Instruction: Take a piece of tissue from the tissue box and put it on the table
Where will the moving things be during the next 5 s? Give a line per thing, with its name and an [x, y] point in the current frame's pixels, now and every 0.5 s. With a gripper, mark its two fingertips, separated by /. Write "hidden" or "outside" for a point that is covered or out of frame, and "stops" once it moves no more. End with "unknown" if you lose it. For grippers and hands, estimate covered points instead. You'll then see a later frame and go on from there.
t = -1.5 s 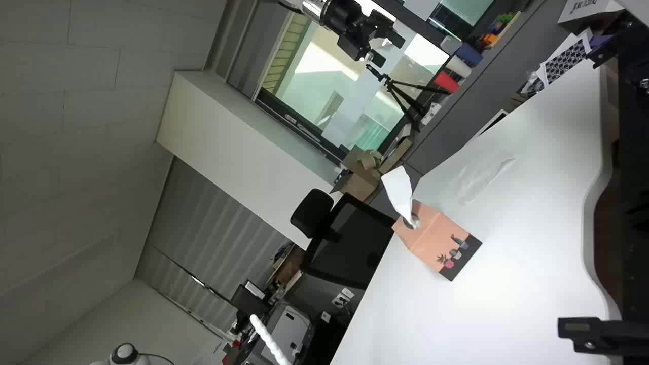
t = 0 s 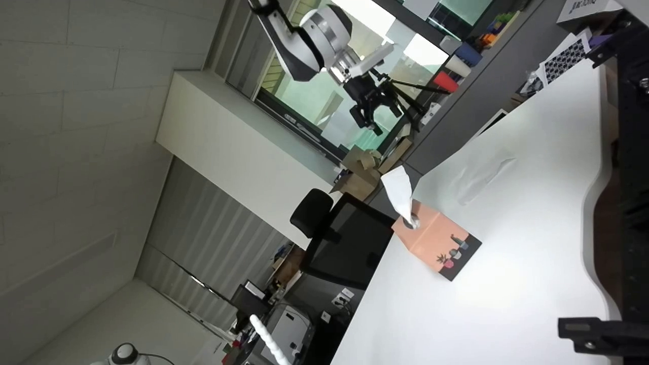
white tissue: [401, 193] [401, 194] [401, 196] [402, 197] [403, 197] [406, 181] [425, 156] [453, 137] [454, 134] [430, 128] [395, 118]
orange tissue box: [437, 240] [437, 240] [437, 240] [437, 240] [437, 240] [437, 234] [440, 214] [448, 188] [449, 184] stops
black robot gripper: [379, 133]/[400, 115] [383, 157]/[402, 140] [387, 181]/[405, 165] [392, 200]/[406, 187] [395, 194]/[399, 189] [398, 172]/[401, 167] [418, 145]/[421, 141] [452, 128]/[457, 125] [452, 126]/[457, 122] [414, 121]/[418, 118] [381, 110]/[384, 107]

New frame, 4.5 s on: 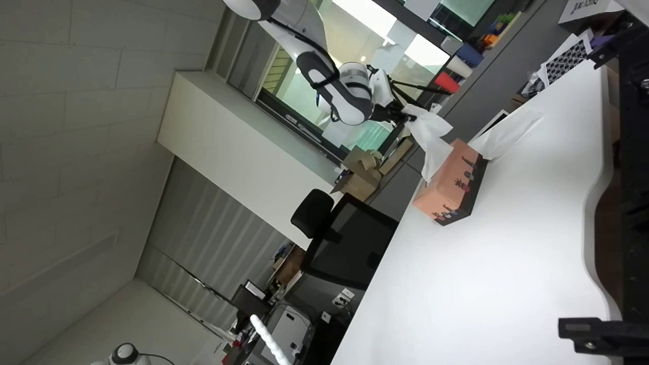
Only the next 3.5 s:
white tissue: [428, 128] [394, 118] [393, 110] [427, 109] [464, 122] [487, 129] [500, 128] [507, 126]
black robot gripper: [412, 121]/[416, 118] [380, 110]/[383, 107] [377, 101]/[380, 98] [412, 100]/[416, 97] [455, 111]/[459, 107] [468, 119]/[473, 111] [449, 119]/[456, 103] [435, 116]/[445, 96]

